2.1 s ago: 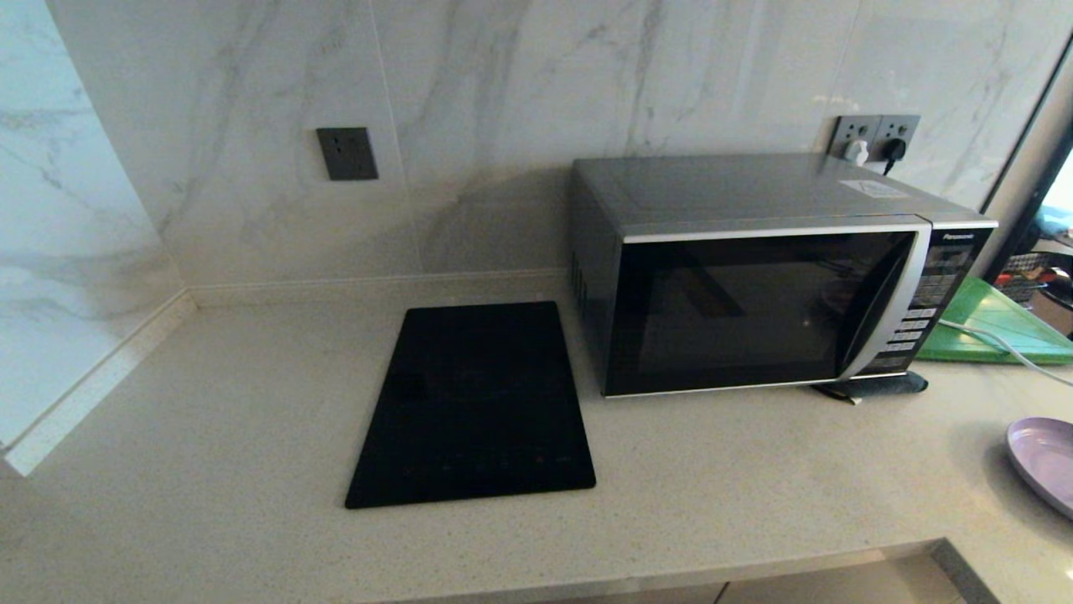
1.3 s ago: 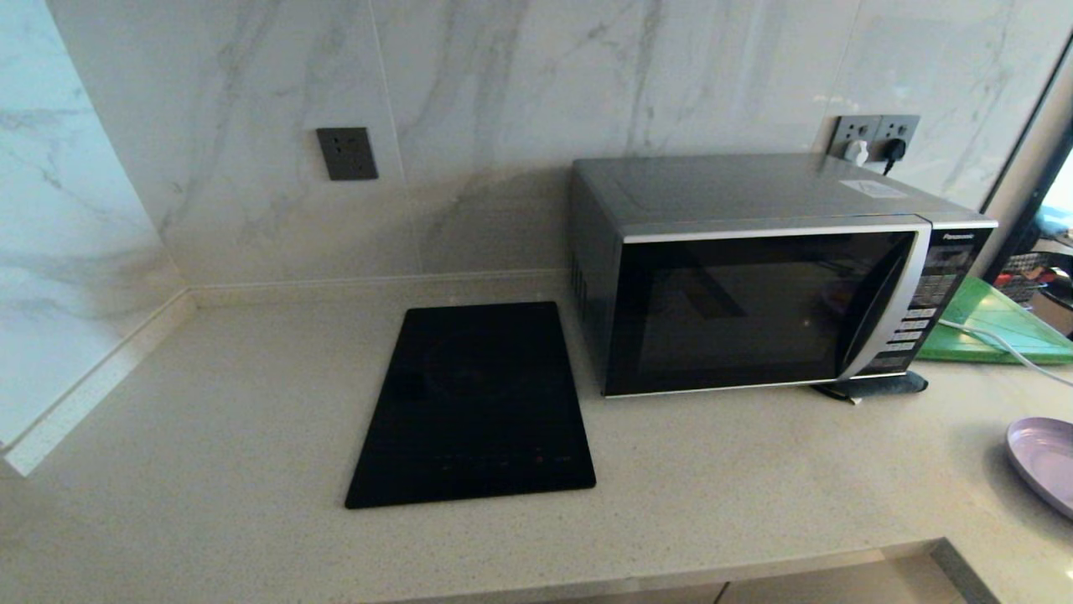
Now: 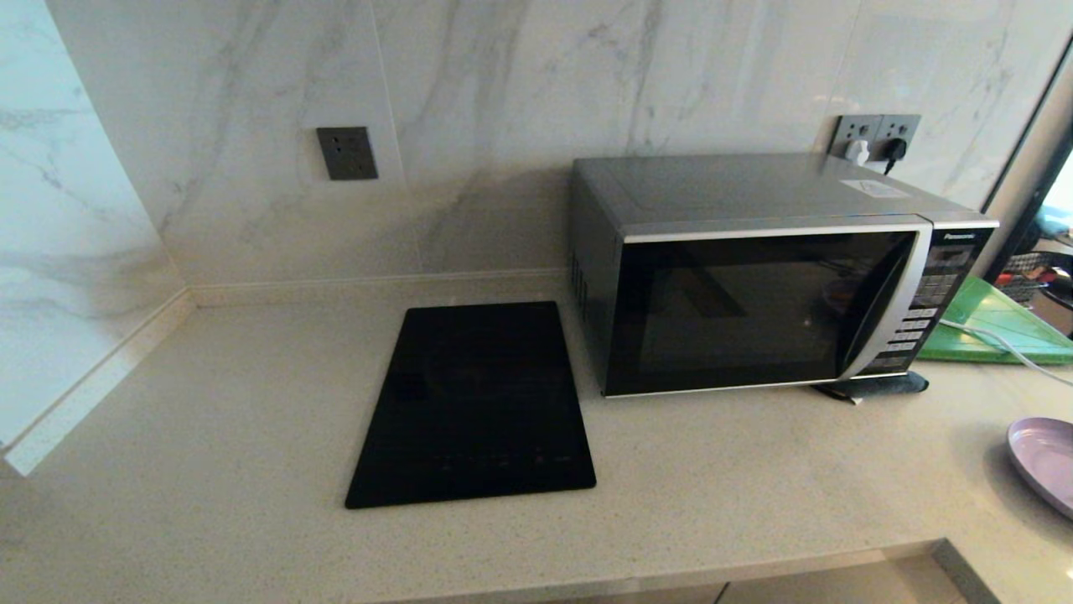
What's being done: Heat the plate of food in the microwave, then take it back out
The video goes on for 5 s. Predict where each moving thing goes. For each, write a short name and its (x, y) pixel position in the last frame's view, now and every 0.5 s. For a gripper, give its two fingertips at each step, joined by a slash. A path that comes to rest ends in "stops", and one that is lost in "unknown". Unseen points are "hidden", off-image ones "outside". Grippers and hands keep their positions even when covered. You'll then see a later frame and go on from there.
robot's right gripper: outside outside outside (1048, 306)/outside (932, 301)/(1041, 318) (865, 297)/(959, 314) (860, 302)/(948, 321) (862, 303)/(949, 323) (858, 302)/(941, 322) (870, 305)/(952, 326) (881, 307)/(936, 321)

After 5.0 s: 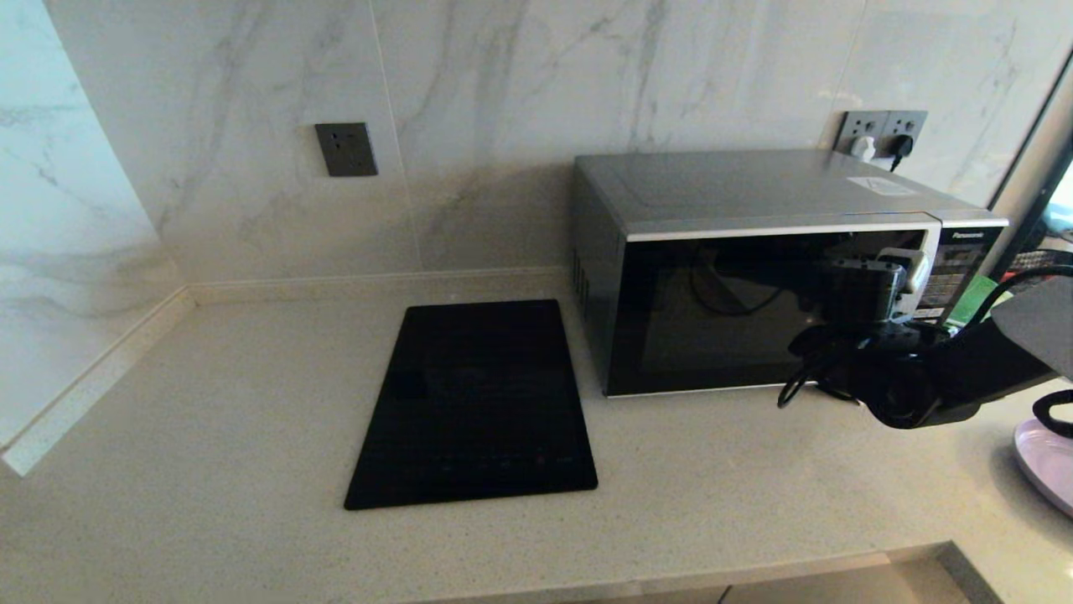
robot's right gripper: (881, 307)/(936, 321) (899, 312)/(908, 314) (902, 315)/(910, 318) (900, 317)/(909, 319) (887, 316)/(892, 318) (872, 310)/(874, 310) (956, 224)/(959, 224) outside outside outside outside

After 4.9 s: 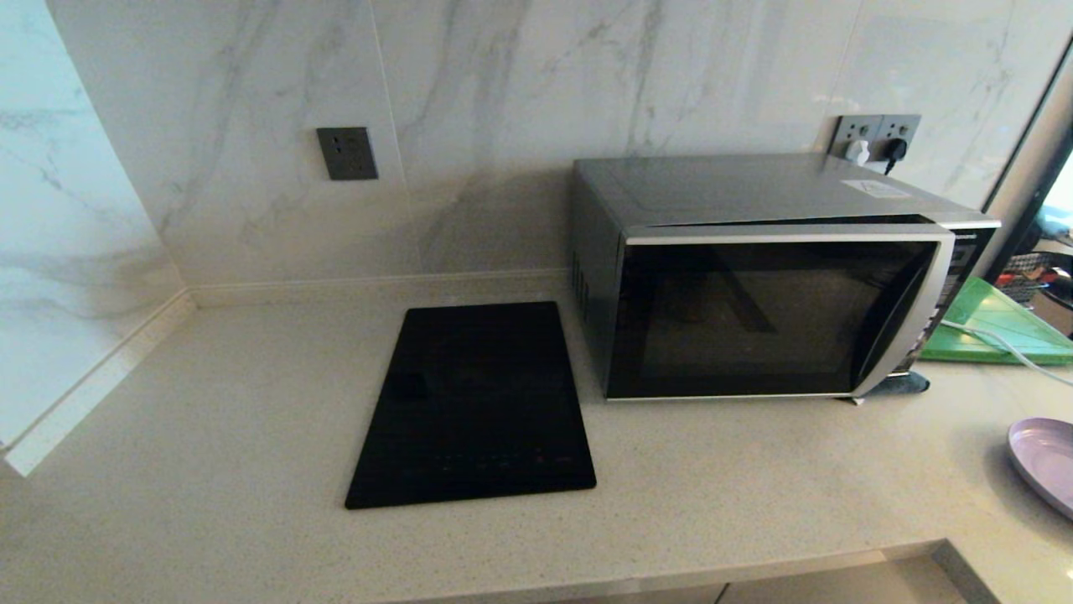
microwave door with silver handle: (765, 317) (765, 317) (765, 317) (765, 317) (765, 317) (765, 317) (765, 317) (769, 320) (780, 333) (792, 348) (805, 364)
robot's right gripper: outside outside outside (1019, 131)/(1021, 132) (934, 173)/(936, 173) (899, 191)/(901, 192) (890, 203)/(892, 204) (892, 212)/(894, 213) (899, 227)/(901, 228) (951, 205)/(953, 206) (951, 245)/(953, 246)

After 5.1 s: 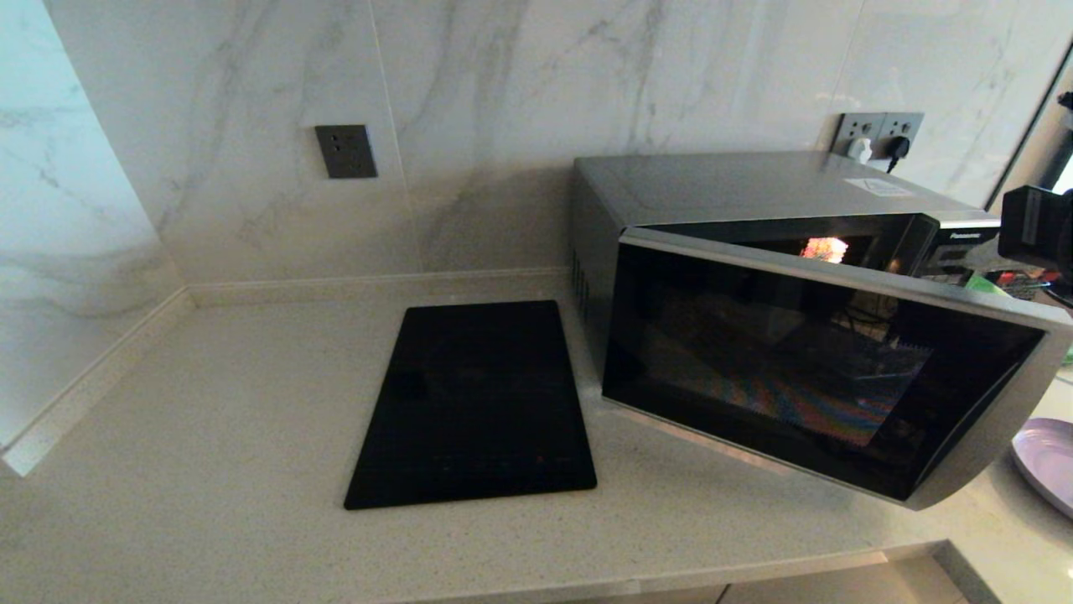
microwave door with silver handle: (806, 366) (806, 383) (805, 400) (804, 417) (795, 429) (782, 439) (761, 451) (735, 461) (718, 466) (706, 468) (706, 468)
robot's right gripper: (951, 251)/(953, 252) (950, 279)/(953, 280) (946, 308)/(948, 308) (953, 327)/(955, 328) (918, 355)/(920, 355) (894, 377)/(896, 377) (873, 408)/(874, 408) (876, 390)/(878, 390) (1029, 325)/(1031, 326) outside outside

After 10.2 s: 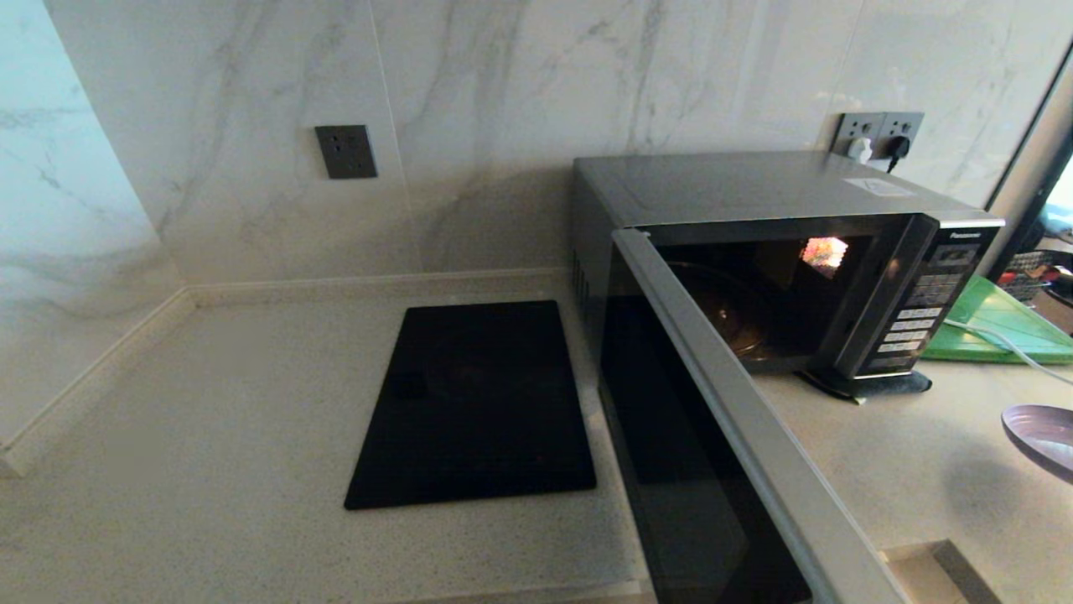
purple plate of fries: (1068, 448) (1016, 430) (963, 412) (897, 401) (830, 392) (787, 365) (745, 326) (726, 316) (708, 305) (703, 311) (701, 315)
robot's right gripper: outside outside (1053, 442)/(1061, 448) (965, 427)/(972, 433) (898, 415)/(905, 421) (849, 384)/(855, 389) (789, 340)/(794, 344) (753, 329)/(757, 332) (749, 321)/(753, 324) (745, 328)/(749, 331) (745, 330)/(749, 333)

